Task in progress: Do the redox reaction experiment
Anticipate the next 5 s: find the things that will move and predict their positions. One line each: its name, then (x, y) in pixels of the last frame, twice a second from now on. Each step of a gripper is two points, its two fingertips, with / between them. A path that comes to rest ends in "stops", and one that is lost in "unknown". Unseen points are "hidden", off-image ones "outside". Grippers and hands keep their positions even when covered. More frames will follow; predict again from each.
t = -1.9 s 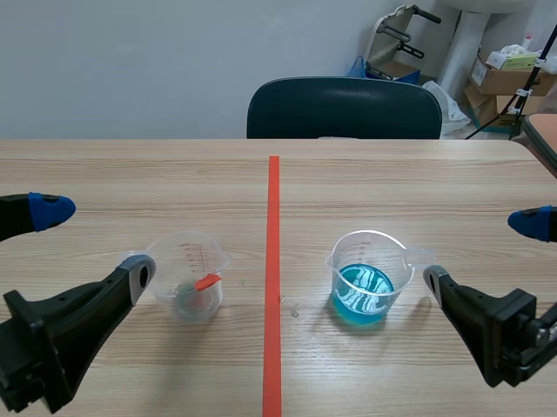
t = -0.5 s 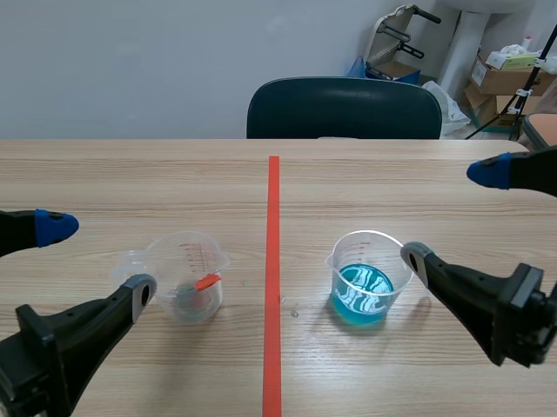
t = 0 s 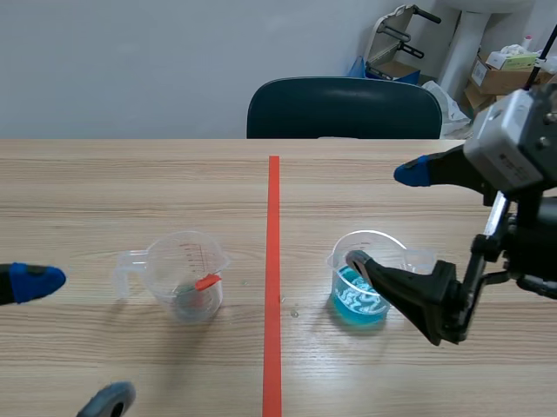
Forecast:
metal strip with red tape tab: (195, 293) (195, 293) (195, 293) (194, 289) (197, 266) (193, 265) (181, 232) (174, 189) (160, 157) (146, 140) (150, 134)
robot's left gripper: (53, 288)/(115, 383) outside outside outside outside outside outside outside outside stops
robot's right gripper: (356, 251)/(400, 177) (293, 274)/(317, 186) (215, 299)/(227, 205) (194, 282)/(201, 214) (199, 247)/(199, 245) (195, 238)/(196, 236) (185, 191)/(186, 189) (142, 151)/(143, 149) (137, 53)/(138, 51) (113, 45)/(114, 43) (113, 45)/(114, 44)

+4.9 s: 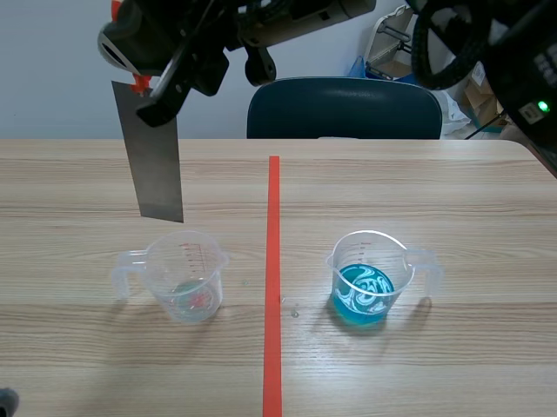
metal strip with red tape tab: (150, 134) (149, 137) (149, 137) (149, 137) (149, 137) (149, 137) (149, 137) (187, 141) (278, 134) (351, 167) (393, 185)
robot's left gripper: outside outside outside outside outside outside outside outside outside outside/(1, 402) outside/(1, 401)
robot's right gripper: (113, 45)/(114, 44) (113, 45)/(114, 44) (113, 45)/(114, 44) (113, 45)/(114, 44) (113, 45)/(114, 44) (113, 45)/(114, 43) (113, 45)/(115, 44) (154, 58)/(155, 56) (261, 59)/(262, 57) (347, 91)/(348, 89) (392, 125)/(393, 123)

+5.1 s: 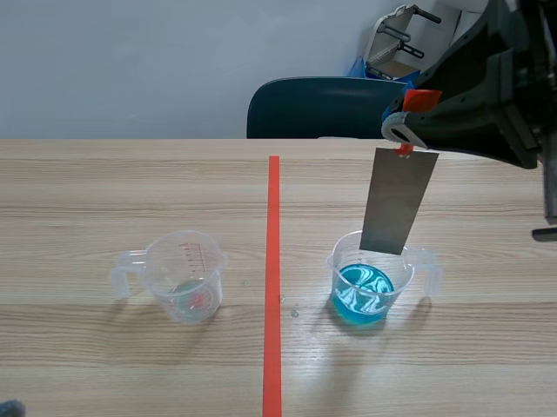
robot's left gripper: outside/(1, 401) outside/(1, 401) outside/(1, 401) outside/(1, 401) outside/(1, 401) outside/(1, 401) outside/(1, 400) outside/(5, 392) outside/(5, 392) outside/(8, 398) outside

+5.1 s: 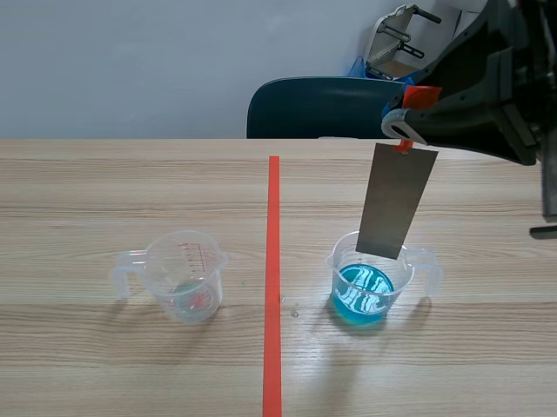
robot's left gripper: outside (32, 279)/(32, 279) (140, 248)/(140, 248) (274, 255)/(274, 255) (303, 250)/(303, 250) (329, 232)/(329, 232) (327, 207)/(327, 207) (322, 219)/(322, 219) (324, 228)/(324, 228) (307, 256)/(307, 256) (314, 262)/(314, 262)

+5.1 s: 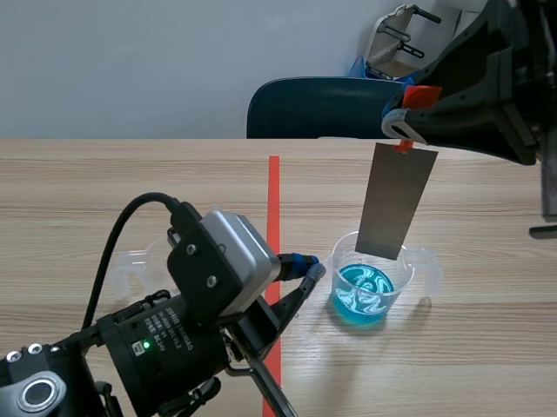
robot's left gripper: (315, 267)/(315, 267) (301, 291)/(301, 291) (270, 255)/(333, 343) stops

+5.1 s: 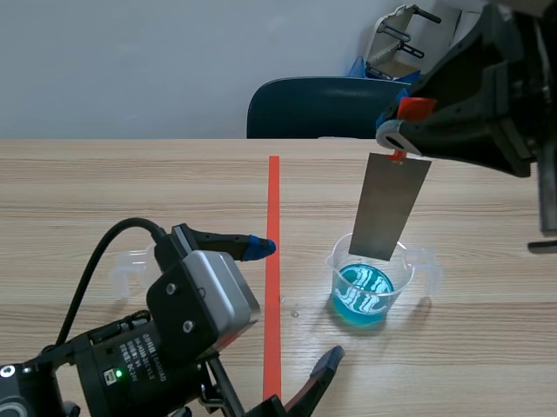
metal strip with red tape tab: (391, 193) (390, 223) (383, 243) (379, 246) stops
robot's right gripper: (389, 133)/(389, 131) (386, 168)/(386, 167) (384, 199)/(384, 197) (373, 202)/(373, 201) stops

